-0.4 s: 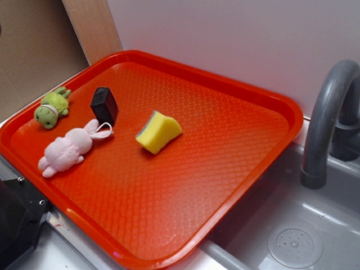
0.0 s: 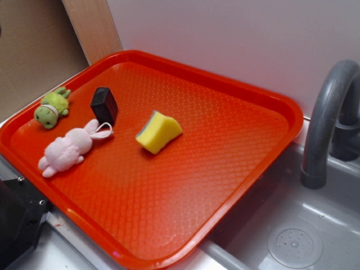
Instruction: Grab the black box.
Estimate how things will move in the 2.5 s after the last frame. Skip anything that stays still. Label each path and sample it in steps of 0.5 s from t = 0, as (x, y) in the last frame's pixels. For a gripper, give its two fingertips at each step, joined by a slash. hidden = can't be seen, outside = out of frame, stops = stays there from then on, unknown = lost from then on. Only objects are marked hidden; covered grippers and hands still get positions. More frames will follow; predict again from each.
black box: (104, 107) (104, 107) (104, 107) (104, 107) (88, 88) (48, 27)
robot's right gripper: outside (16, 52)/(55, 57) (70, 92)/(106, 82) (92, 122)/(125, 116) (86, 96)/(107, 93) (54, 28)/(73, 28)

